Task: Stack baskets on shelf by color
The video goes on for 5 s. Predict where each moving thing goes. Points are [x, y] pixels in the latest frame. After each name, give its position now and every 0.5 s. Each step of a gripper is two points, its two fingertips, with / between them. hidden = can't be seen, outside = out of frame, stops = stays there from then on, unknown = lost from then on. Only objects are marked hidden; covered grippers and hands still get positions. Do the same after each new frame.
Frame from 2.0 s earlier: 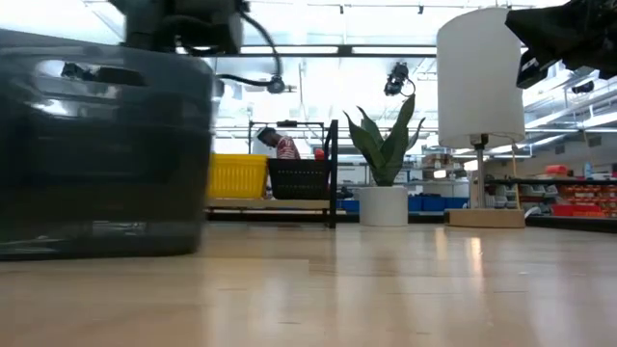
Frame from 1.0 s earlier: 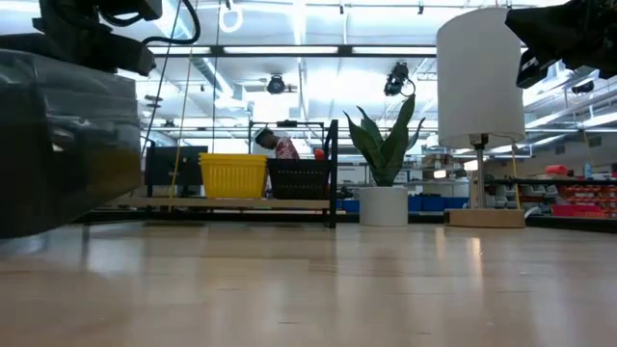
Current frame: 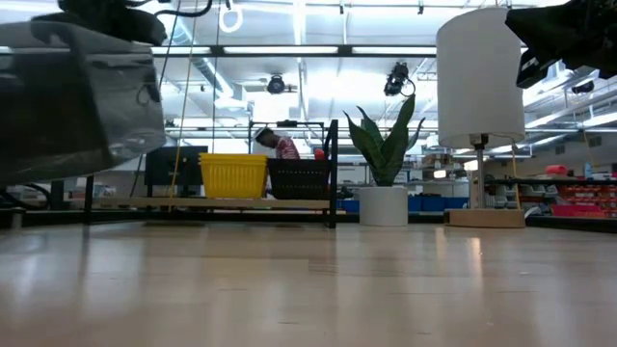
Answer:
translucent gray plastic bins: [60, 108] [79, 116] [129, 117] [149, 134] [155, 149] [169, 155] [178, 158] [174, 158] stops
yellow plastic baskets: [234, 175] [234, 175] [234, 175] [234, 175] [235, 175] [251, 175] [259, 175] stops
black plastic baskets: [299, 179] [299, 179] [299, 179] [299, 179] [300, 179] [315, 179] [321, 179] stops
robot's left gripper: [131, 100]/[130, 100] [145, 107]/[145, 107] [172, 115]/[172, 115] [181, 126]/[180, 126] [175, 139]/[175, 138] [188, 140]/[187, 140] [200, 140]/[200, 140] [200, 140]/[199, 140] [201, 140]/[201, 140] [201, 139]/[199, 140] [211, 126]/[206, 130]

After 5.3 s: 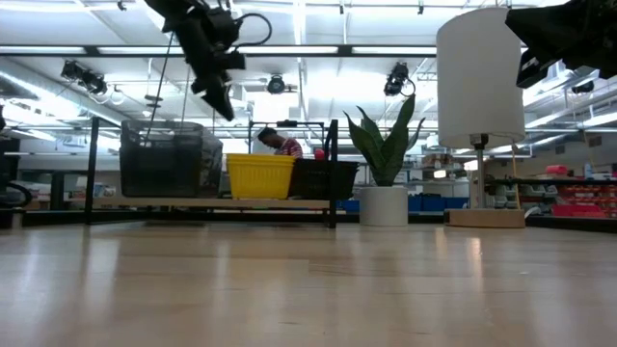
translucent gray plastic bins: [171, 159] [164, 159] [160, 159] [159, 159] [159, 159] [159, 159] [159, 159] [159, 159] [153, 159] stops
yellow plastic baskets: [260, 175] [260, 175] [260, 175] [249, 175] [234, 175] [226, 175] [226, 175] [226, 175] [215, 175] stops
black plastic baskets: [321, 179] [321, 179] [321, 179] [321, 179] [321, 179] [321, 179] [321, 179] [321, 179] [290, 175] [286, 178] [286, 179]
robot's left gripper: [235, 106]/[233, 110] [232, 133]/[230, 133] [241, 130]/[240, 130] [249, 163]/[248, 164] [229, 163]/[227, 164] [222, 161]/[219, 162] [283, 133]/[284, 133] [309, 152]/[311, 152] [270, 163]/[270, 164] [285, 146]/[285, 147] [285, 66]/[286, 66]

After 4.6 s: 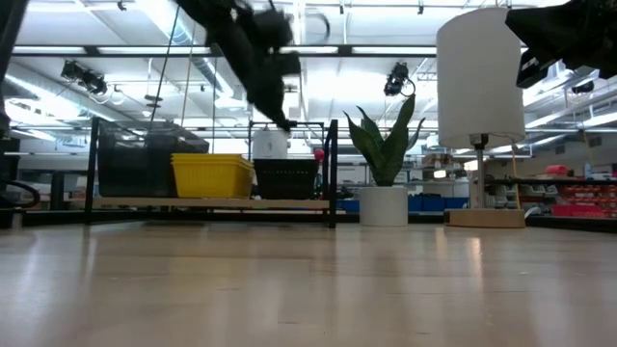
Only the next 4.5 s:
robot's left gripper: [291, 132]/[291, 132] [278, 52]/[278, 52] [230, 13]/[230, 12] [191, 32]/[190, 31] [159, 45]/[158, 44] [142, 30]/[141, 29] stops
robot's right gripper: [508, 16]/[507, 17] [508, 16]/[507, 17] [508, 16]/[507, 17] [504, 36]/[503, 38] [502, 67]/[501, 68] stops

